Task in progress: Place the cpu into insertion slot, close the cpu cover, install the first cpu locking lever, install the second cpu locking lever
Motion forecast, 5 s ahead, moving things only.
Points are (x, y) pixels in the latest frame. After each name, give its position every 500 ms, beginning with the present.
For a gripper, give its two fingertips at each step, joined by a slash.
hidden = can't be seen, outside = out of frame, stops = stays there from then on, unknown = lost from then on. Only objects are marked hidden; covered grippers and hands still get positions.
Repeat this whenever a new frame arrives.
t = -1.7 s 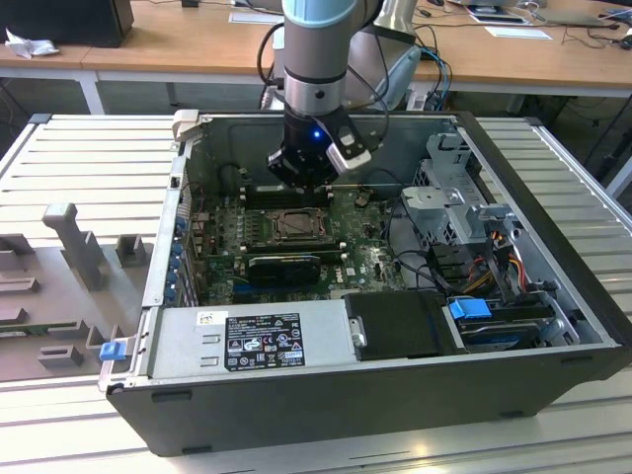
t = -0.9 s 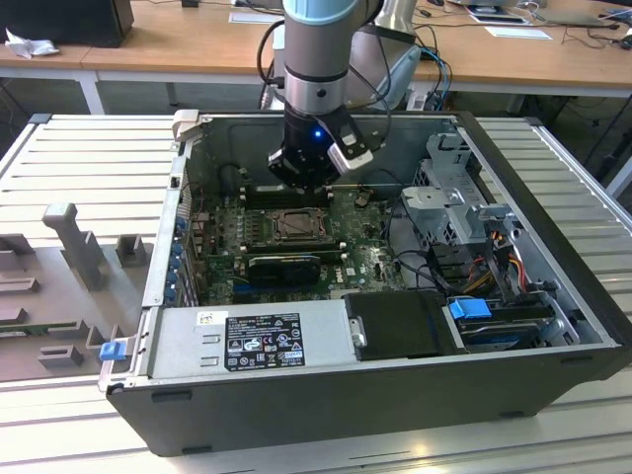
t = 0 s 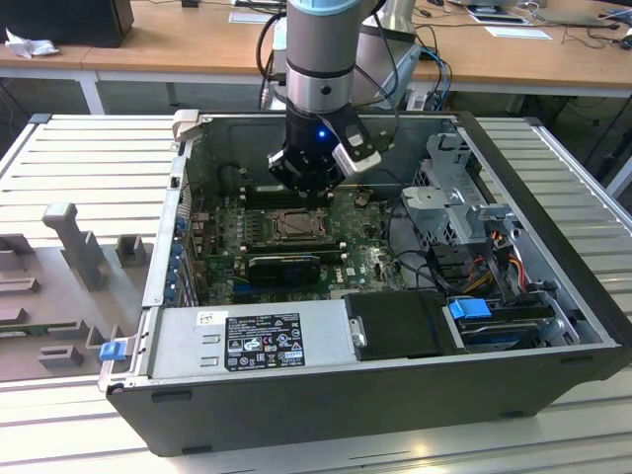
second metal CPU locking lever: (299, 229) (299, 229) (299, 230) (299, 232) (299, 236) stops
gripper: (311, 205)/(310, 205) (312, 217)/(311, 217) (310, 228)/(310, 228) (298, 232)/(297, 232) (288, 237)/(287, 237) (283, 242)/(282, 242) (276, 242)/(276, 242) (275, 243)/(274, 243) (273, 242)/(273, 242) (272, 243)/(272, 243) (272, 233)/(272, 233)

